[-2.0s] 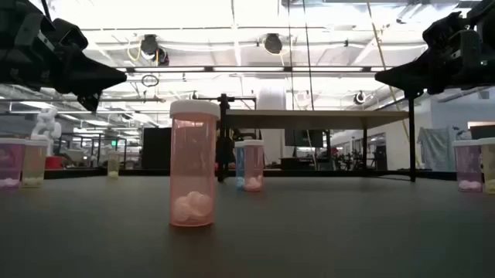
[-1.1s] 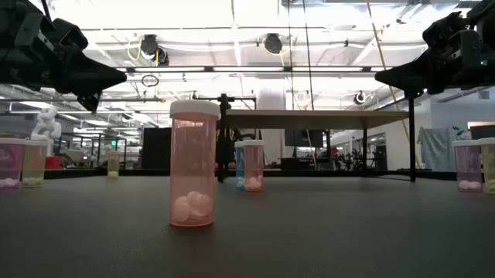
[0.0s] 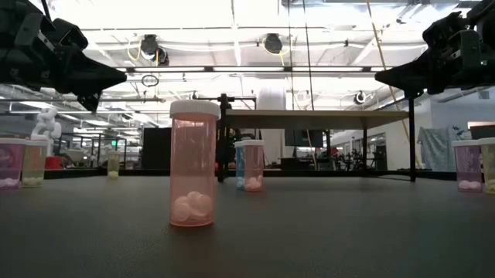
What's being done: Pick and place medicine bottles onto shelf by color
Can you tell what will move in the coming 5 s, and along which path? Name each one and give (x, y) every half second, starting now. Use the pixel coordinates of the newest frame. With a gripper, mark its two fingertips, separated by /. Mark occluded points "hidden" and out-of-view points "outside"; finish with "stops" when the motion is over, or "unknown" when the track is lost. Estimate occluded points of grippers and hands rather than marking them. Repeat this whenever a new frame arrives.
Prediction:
left gripper: (127, 78)/(125, 75) (127, 78)/(125, 75) (128, 68)/(127, 64) (130, 57)/(129, 53) (142, 56)/(141, 53) (170, 5)/(169, 1) outside (178, 8)/(177, 4) (188, 33)/(191, 23) (197, 43)/(201, 34) (196, 44)/(201, 36)
right gripper: (374, 78)/(376, 75) (370, 80)/(371, 76) (380, 76)/(381, 74) (389, 73)/(390, 71) (387, 32)/(397, 22) outside outside outside (387, 55)/(389, 44) (493, 120)/(493, 117) (489, 141)/(493, 140)

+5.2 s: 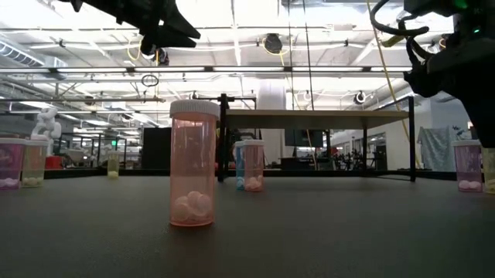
yellow pill bottle: (493, 165) hidden hidden (437, 68) (357, 64) (353, 89) (353, 104) (350, 106) stops
left gripper: (196, 45)/(200, 36) (196, 45)/(200, 37) (196, 45)/(200, 37) (196, 45)/(200, 36) (196, 47)/(200, 38) (195, 51)/(199, 42) (194, 53)/(198, 44) (193, 54)/(197, 45) stops
right gripper: (487, 149)/(493, 150) (491, 130)/(493, 130) (493, 112)/(493, 110) (430, 53)/(445, 47) (354, 54)/(365, 51) (348, 82)/(357, 80) (349, 97)/(358, 94) (346, 100)/(355, 96) (345, 102)/(355, 98) (345, 102)/(355, 99) (341, 97)/(350, 98)

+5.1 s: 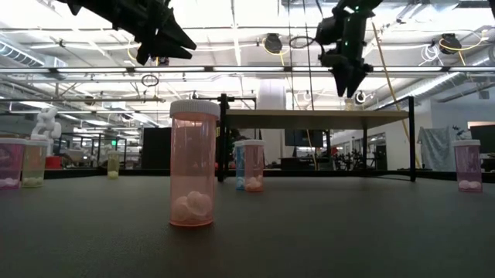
left gripper: (192, 56)/(196, 48) (198, 42)/(203, 32) (202, 29)/(205, 16) (204, 10)/(206, 4) (201, 17)/(205, 8) (166, 42)/(175, 34) (119, 90)/(132, 88) (103, 133)/(127, 130) (101, 155)/(126, 151) (103, 167)/(125, 164) (113, 168)/(125, 165)
right gripper: (340, 97)/(350, 98) (331, 53)/(339, 55) (320, 19)/(326, 27) (351, 40)/(355, 32) (332, 45)/(337, 23) (266, 18)/(274, 5) (234, 1)/(244, 0) (238, 1)/(246, 0) (239, 3)/(246, 0) (239, 5)/(246, 0) (239, 9)/(247, 0)

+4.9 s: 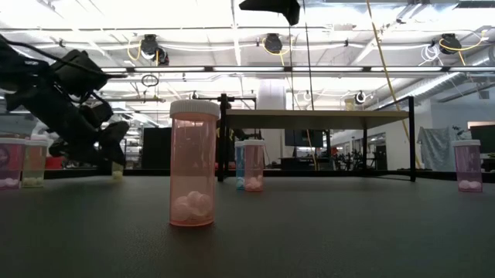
left gripper: (109, 167)/(125, 164) (119, 166)/(124, 164) (122, 168)/(124, 165) (118, 169)/(125, 166) (113, 170)/(127, 167) (116, 167)/(127, 163) (120, 161)/(127, 159) (120, 162)/(126, 160) (118, 165)/(124, 163) (110, 162)/(123, 160) (107, 163)/(125, 162)
right gripper: (239, 7)/(246, 0) (240, 12)/(247, 0) (244, 7)/(251, 0) (245, 5)/(252, 0) (246, 4)/(253, 0) (246, 4)/(253, 0) (246, 5)/(253, 0) (246, 5)/(253, 0) (246, 9)/(250, 0) (247, 15)/(244, 0) (247, 17)/(242, 0)

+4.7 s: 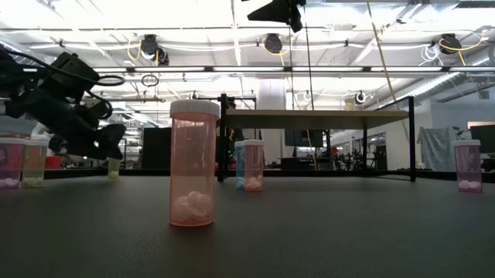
yellow pill bottle: (114, 164) (114, 164) (126, 151) (138, 137) (163, 111) (206, 68) (250, 24) (267, 8) (266, 9) (266, 9) (287, 4)
left gripper: (105, 160)/(122, 158) (108, 165)/(126, 165) (124, 152)/(136, 151) (140, 140)/(147, 137) (168, 114)/(171, 111) (212, 70)/(214, 67) (255, 26)/(258, 22) (273, 9)/(275, 5) (272, 11)/(275, 7) (271, 11)/(276, 5) (254, 19)/(266, 8)
right gripper: (247, 17)/(242, 0) (247, 17)/(242, 0) (252, 11)/(249, 0) (257, 5)/(255, 0) (260, 1)/(259, 0) (261, 0)/(260, 0) (263, 0)/(261, 0) (262, 0)/(261, 0) (259, 0)/(260, 0) (260, 0)/(261, 0) (281, 0)/(282, 0)

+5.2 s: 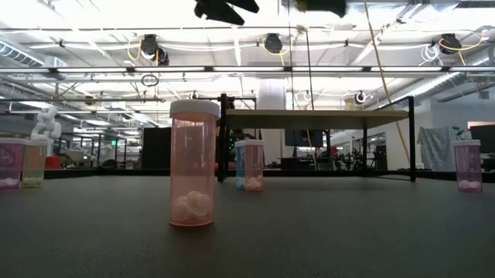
yellow pill bottle: (302, 1) (352, 77) (355, 94) (358, 102) (359, 104) (357, 104) (360, 104) stops
left gripper: (244, 23)/(258, 11) (239, 28)/(254, 16) (239, 28)/(254, 15) (239, 28)/(254, 15) (237, 29)/(253, 18) (235, 32)/(251, 22) (234, 35)/(249, 26) (234, 34)/(250, 25) (235, 27)/(253, 15) (235, 20)/(254, 3) (235, 21)/(253, 4)
right gripper: (294, 0)/(296, 0) (343, 67)/(346, 66) (347, 85)/(351, 83) (350, 91)/(356, 92) (353, 95)/(359, 97) (350, 94)/(360, 98) (354, 92)/(365, 97) (352, 76)/(362, 82) (347, 40)/(352, 42) (373, 59)/(377, 47) (456, 116)/(462, 113)

